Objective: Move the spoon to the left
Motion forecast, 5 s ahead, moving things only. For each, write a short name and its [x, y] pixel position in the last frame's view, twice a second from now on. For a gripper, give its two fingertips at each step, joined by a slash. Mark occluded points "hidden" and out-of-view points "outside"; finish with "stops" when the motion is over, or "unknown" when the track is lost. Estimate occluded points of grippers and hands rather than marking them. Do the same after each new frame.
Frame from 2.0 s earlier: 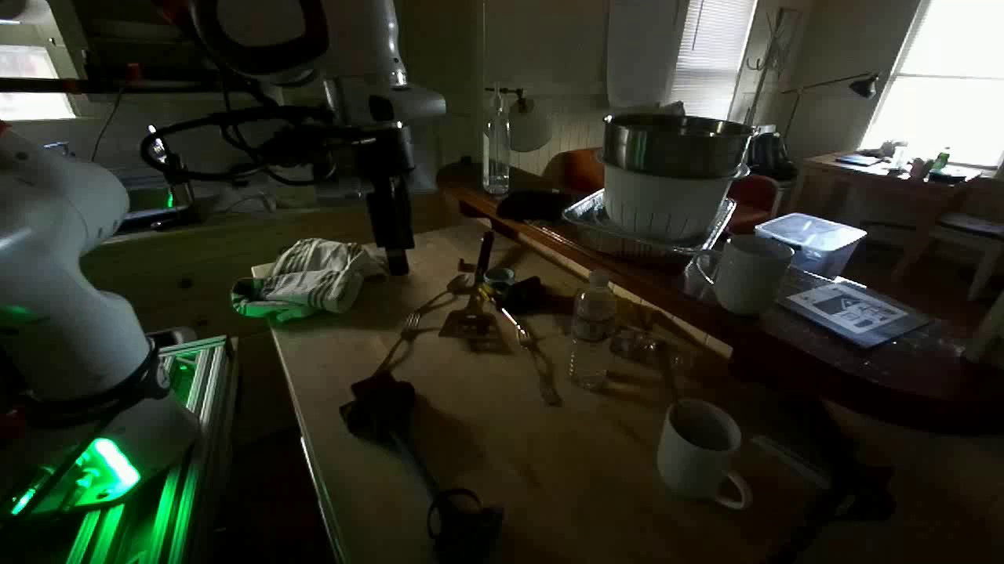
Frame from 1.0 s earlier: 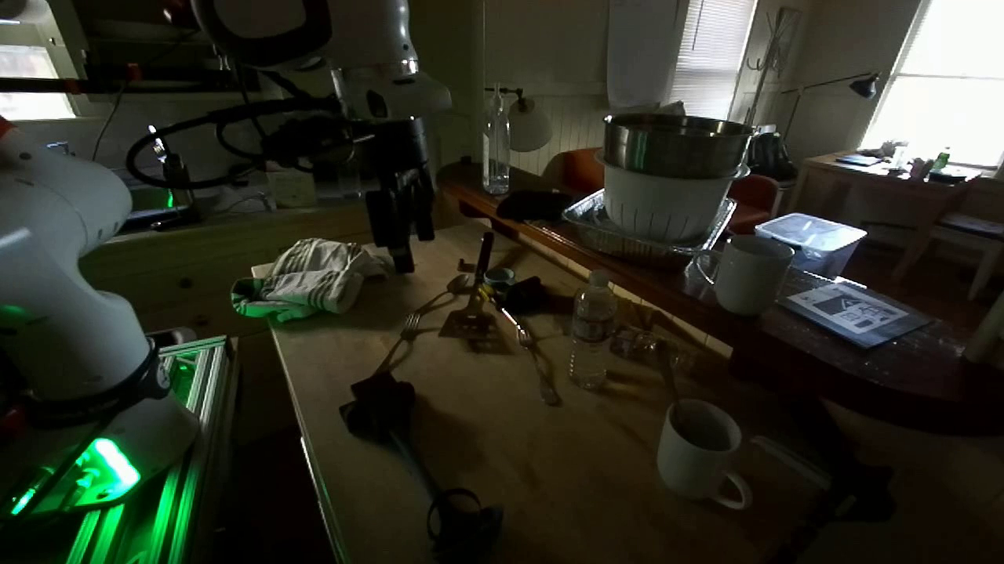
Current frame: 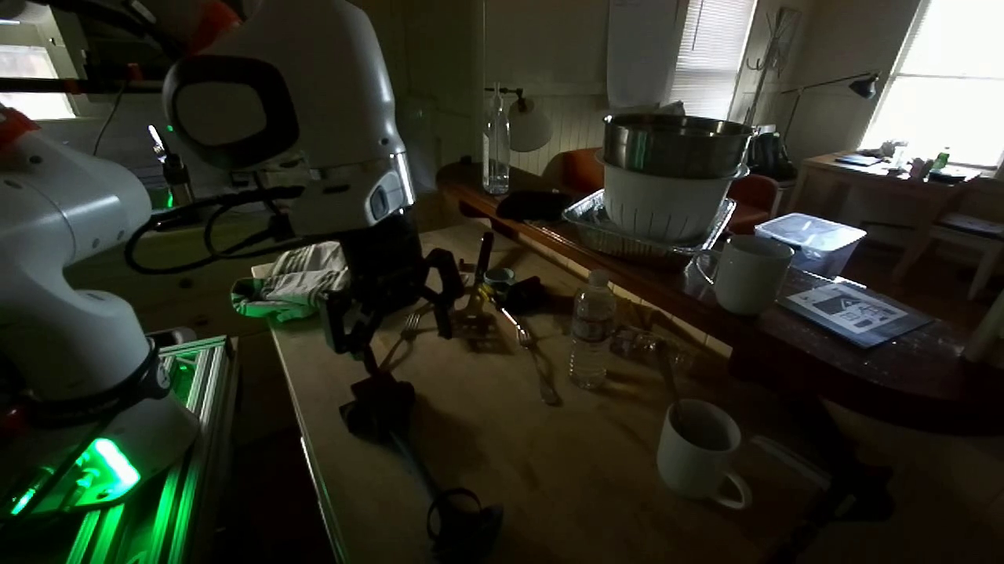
dark blue ladle with block handle: [417, 465] [417, 465] [417, 465] [417, 465] [420, 465] [431, 460] [445, 393] [454, 324] [443, 281] [410, 256] [390, 240]
black ring band: [455, 515] [455, 515] [455, 515] [455, 515] [456, 515] [466, 506] [491, 427] [505, 343] [489, 292] [453, 306] [422, 378]
gripper: [377, 373]/[443, 338] [372, 384]/[440, 351] [345, 455]/[414, 426] [362, 464]/[424, 434] [386, 450]/[424, 429] [405, 442]/[418, 435] [411, 376]/[422, 367] [426, 320]/[433, 308] [415, 287]/[418, 274] [366, 259]/[367, 245] [326, 225]/[327, 210]

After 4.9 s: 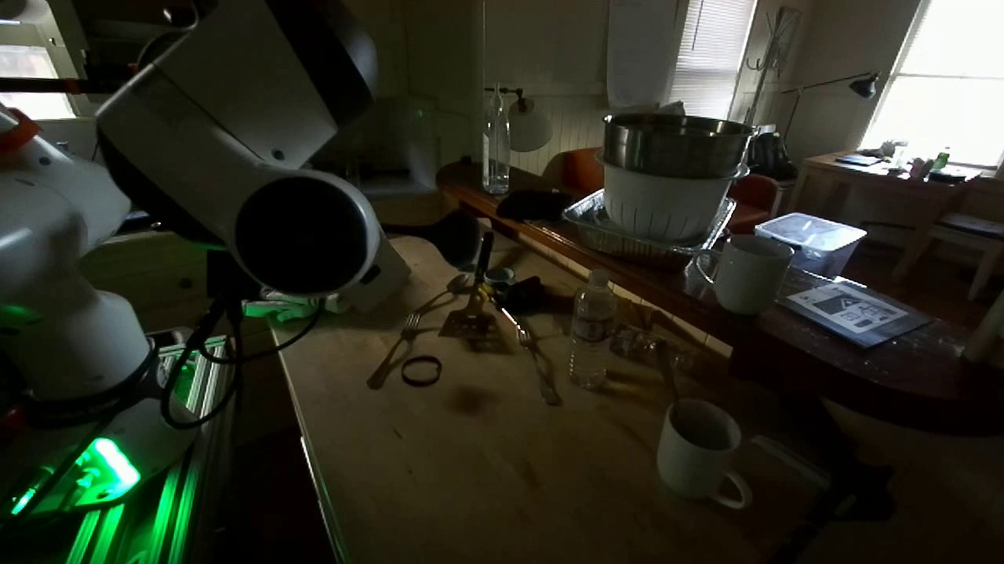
dark blue ladle with block handle: [386, 233] [401, 260] [380, 256] [356, 250] [343, 249] [340, 252] [367, 227] [387, 226] [398, 229] [410, 230] [409, 239]
black ring band: [420, 370] [428, 399] stops
gripper: [333, 232]/[334, 217] [350, 255]/[353, 241] [358, 263]/[360, 251] [346, 252]/[345, 245] [332, 268]/[328, 263] [332, 268]/[327, 263] [370, 239]/[362, 237] [390, 239]/[381, 237] [408, 246]/[399, 247] [421, 242]/[413, 244] [420, 249]/[412, 252]

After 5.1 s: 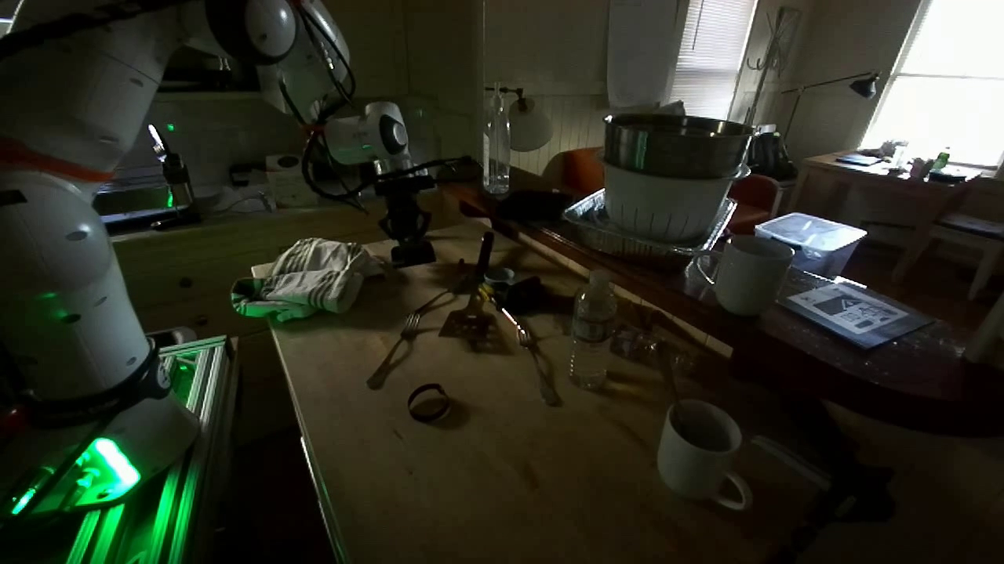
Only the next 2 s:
gripper: [417, 252]/[409, 253] [416, 255]/[409, 256] [418, 250]/[406, 253] [409, 206]/[375, 207] [376, 137]/[330, 136]

